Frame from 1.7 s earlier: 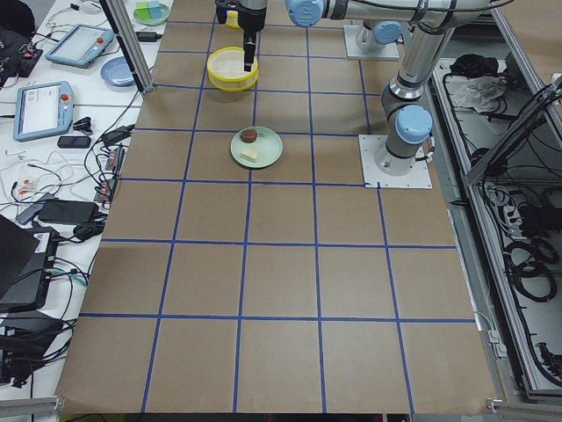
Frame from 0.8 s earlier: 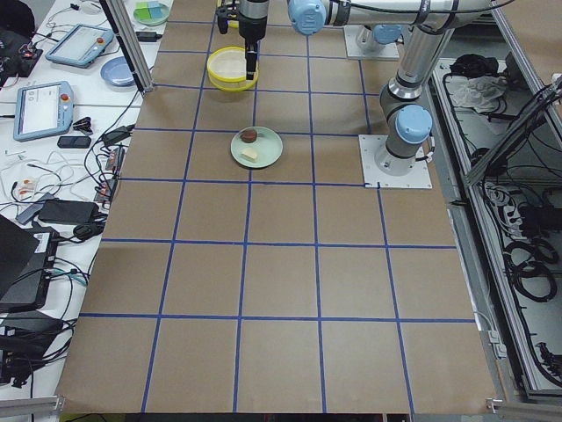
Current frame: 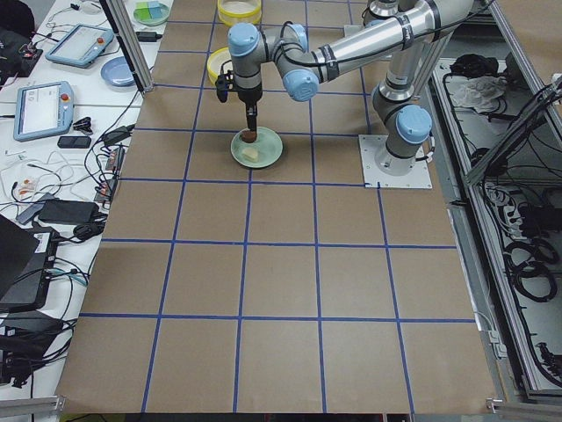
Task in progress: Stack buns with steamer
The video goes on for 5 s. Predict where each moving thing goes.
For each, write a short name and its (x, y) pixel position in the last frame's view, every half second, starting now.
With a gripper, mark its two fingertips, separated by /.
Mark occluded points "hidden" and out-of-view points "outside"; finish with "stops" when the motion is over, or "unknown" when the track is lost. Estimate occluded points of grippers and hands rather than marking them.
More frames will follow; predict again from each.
pale yellow bun: (250, 154) (250, 154) (250, 154) (250, 154) (240, 135) (225, 106) (217, 85) (220, 73) hidden hidden hidden
left gripper: (252, 134)/(252, 122) (249, 153)/(250, 141) (247, 160)/(249, 149) (247, 159)/(249, 150) (239, 140)/(241, 131) (228, 111)/(228, 103) (222, 90)/(222, 82) (224, 77)/(224, 69) (227, 74)/(227, 66) (231, 74)/(230, 65) (235, 87)/(234, 77)

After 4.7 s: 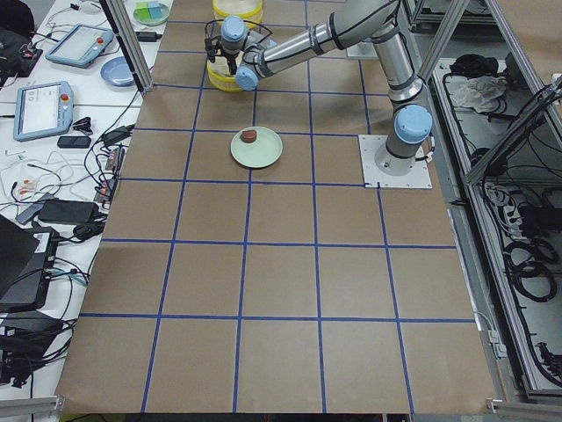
brown bun: (249, 135) (249, 135) (249, 135) (249, 135) (249, 135) (249, 135) (239, 125) (230, 114) (222, 100) (222, 77) (222, 59)
yellow steamer tier: (238, 11) (235, 22) (233, 33) (231, 43) (232, 48) (234, 54) stops
left gripper: (233, 74)/(231, 64) (236, 98)/(236, 88) (240, 123)/(241, 112) (243, 142)/(245, 130) (246, 143)/(247, 132) (249, 143)/(249, 133) (238, 131)/(241, 122) (228, 119)/(234, 111) (219, 105)/(228, 98) (217, 82)/(229, 76) (218, 65)/(229, 59)

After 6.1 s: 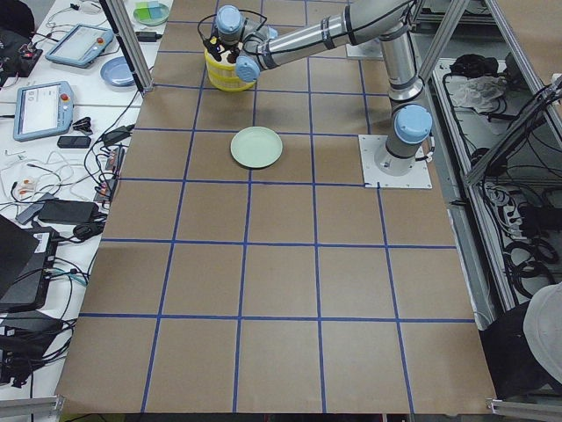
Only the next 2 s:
left gripper: (231, 62)/(232, 50) (231, 62)/(232, 50) (231, 62)/(232, 50) (235, 77)/(236, 65) (249, 80)/(250, 69)

